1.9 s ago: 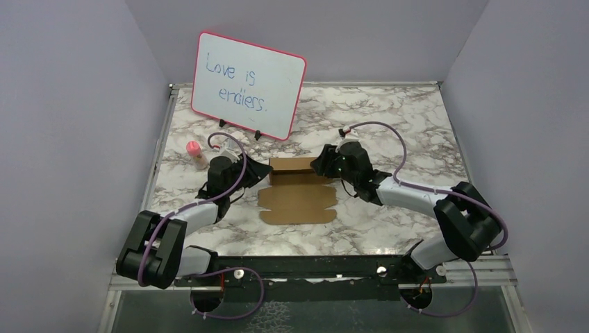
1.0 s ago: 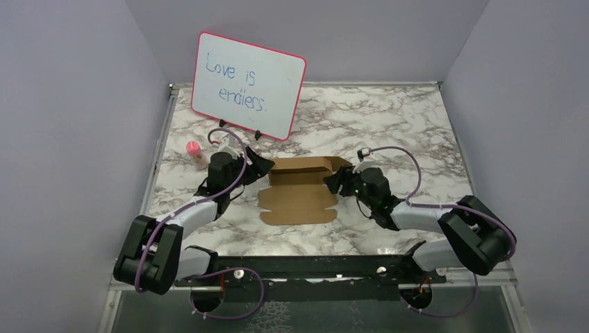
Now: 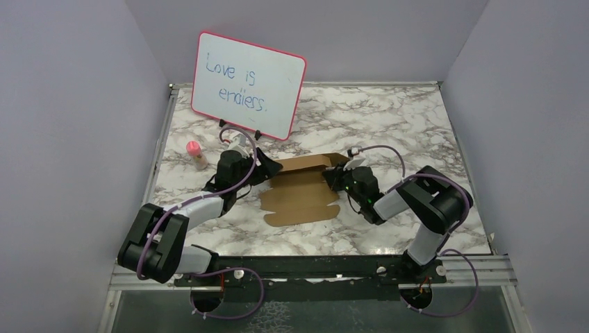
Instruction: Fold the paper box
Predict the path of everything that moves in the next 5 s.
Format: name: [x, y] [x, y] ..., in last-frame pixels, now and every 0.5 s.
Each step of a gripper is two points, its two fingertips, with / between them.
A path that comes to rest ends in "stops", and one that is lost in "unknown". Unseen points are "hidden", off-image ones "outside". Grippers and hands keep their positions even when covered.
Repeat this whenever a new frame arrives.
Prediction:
brown cardboard box: [301, 189] [301, 188] [302, 188] [302, 188] [302, 188] [301, 188] [289, 168] [288, 167] [285, 167] [281, 166] [277, 165]
robot's left gripper: [269, 170]/[282, 165] [271, 171]/[284, 166] [259, 155]/[279, 150] [263, 143]/[287, 147] [285, 159]/[309, 168] [298, 175]/[321, 183] [298, 180]/[320, 187] [300, 173]/[321, 180] [296, 167]/[307, 171] [295, 169]/[305, 172] [291, 169]/[300, 170]
robot's right gripper: [323, 172]/[324, 172] [318, 170]/[320, 168] [325, 174]/[336, 169] [344, 162]/[362, 159] [339, 159]/[351, 155] [338, 160]/[340, 159] [338, 165]/[338, 165] [336, 166]/[336, 166] [334, 167]/[334, 167] [332, 166]/[336, 163] [327, 158]/[333, 155]

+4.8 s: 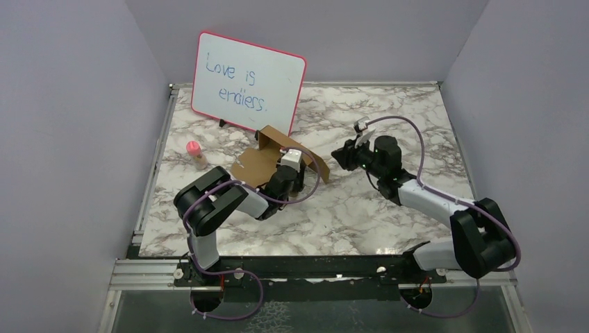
brown cardboard box: [279, 166] [275, 165] [272, 165] [269, 166] [268, 168] [264, 168] [263, 172] [258, 174] [256, 175] [264, 178] [271, 185]
robot's left gripper: [292, 170]/[302, 172] [292, 167]/[300, 169] [294, 167]/[301, 168] [291, 171]/[301, 173] [283, 175]/[296, 176] [276, 182]/[286, 182] [285, 184]/[288, 185] [282, 182]/[288, 183] [263, 182]/[270, 182] [269, 186]/[275, 186] [283, 194]/[289, 194]
robot's right gripper: [332, 153]/[337, 150] [319, 166]/[324, 162] [309, 168]/[313, 163] [307, 166]/[311, 161] [305, 172]/[309, 168] [303, 183]/[307, 178] [296, 179]/[301, 173] [296, 176]/[301, 170] [294, 180]/[299, 173] [288, 177]/[294, 169] [291, 175]/[299, 167]

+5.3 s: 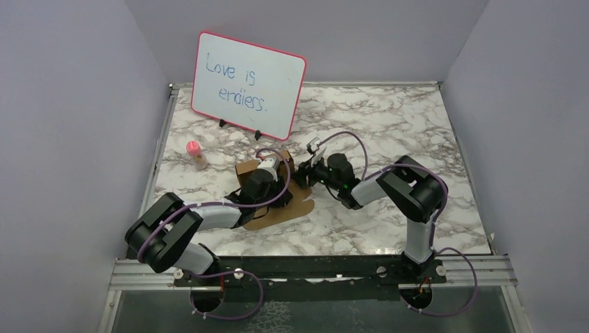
robot's left gripper: [287, 195]/[292, 196] [288, 196]/[293, 197] [287, 186]/[299, 188] [261, 149]/[277, 148] [255, 144]/[271, 142] [255, 145]/[271, 144] [257, 149]/[272, 149] [261, 156]/[275, 156] [264, 158]/[277, 158] [264, 159]/[276, 160] [249, 152]/[269, 153]
robot's right gripper: [289, 173]/[298, 165] [286, 172]/[293, 165] [286, 173]/[292, 166] [286, 174]/[292, 167] [288, 177]/[294, 168] [306, 160]/[312, 151] [303, 146]/[308, 137] [293, 163]/[297, 152] [288, 169]/[289, 157] [287, 172]/[286, 161] [290, 166]/[294, 155]

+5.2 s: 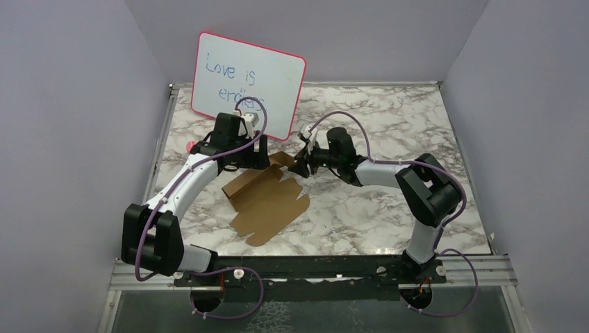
brown cardboard box: [267, 198] [259, 204] [263, 200] [270, 195] [271, 198] [274, 201] [275, 201] [275, 200] [275, 200] [274, 204] [273, 209]
robot's left gripper: [248, 161]/[269, 164] [253, 167]/[273, 172] [256, 162]/[276, 170] [258, 163]/[277, 172] [261, 168]/[274, 175] [262, 169]/[274, 174] [263, 170]/[274, 175] [263, 170]/[274, 175] [263, 170]/[274, 175] [265, 172]/[276, 178] [266, 175]/[277, 181]
robot's right gripper: [288, 168]/[293, 159] [290, 168]/[290, 168] [294, 163]/[294, 163] [299, 157]/[299, 157] [298, 160]/[298, 160] [294, 172]/[294, 172] [295, 173]/[298, 169] [309, 137]/[313, 132] [295, 143]/[299, 137] [287, 156]/[288, 149] [290, 172]/[289, 165]

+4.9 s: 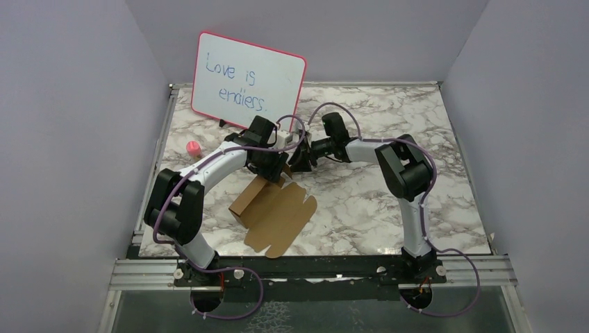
brown cardboard box: [273, 209] [273, 209] [273, 209] [276, 202] [281, 196] [284, 198] stops
robot's left gripper: [267, 174]/[278, 181] [260, 168]/[276, 176] [254, 177]/[274, 184] [255, 179]/[274, 186] [260, 174]/[274, 179] [262, 174]/[273, 178] stops
robot's right gripper: [289, 170]/[288, 164] [298, 170]/[301, 159] [289, 163]/[294, 151] [289, 154]/[289, 154] [294, 149]/[294, 149] [295, 163]/[295, 163] [288, 175]/[291, 171] [288, 178]/[292, 168] [289, 176]/[291, 165] [310, 154]/[313, 143] [305, 149]/[309, 141]

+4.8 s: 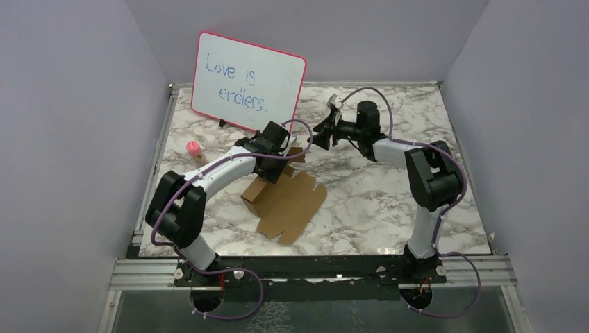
brown cardboard box: [284, 199] [287, 201] [286, 203] [286, 204] [287, 204] [288, 204] [289, 204] [289, 204] [290, 206] stops
robot's left gripper: [264, 173]/[274, 179] [270, 174]/[279, 181] [270, 175]/[278, 182] [269, 175]/[278, 183] [270, 176]/[279, 183] [272, 176]/[281, 183] [276, 174]/[289, 185] [261, 165]/[282, 170] [266, 158]/[284, 156] [271, 168]/[282, 166] [278, 171]/[288, 170]
robot's right gripper: [307, 141]/[312, 131] [300, 157]/[302, 148] [297, 171]/[295, 160] [294, 180]/[293, 172] [293, 181]/[294, 175] [288, 175]/[290, 170] stops

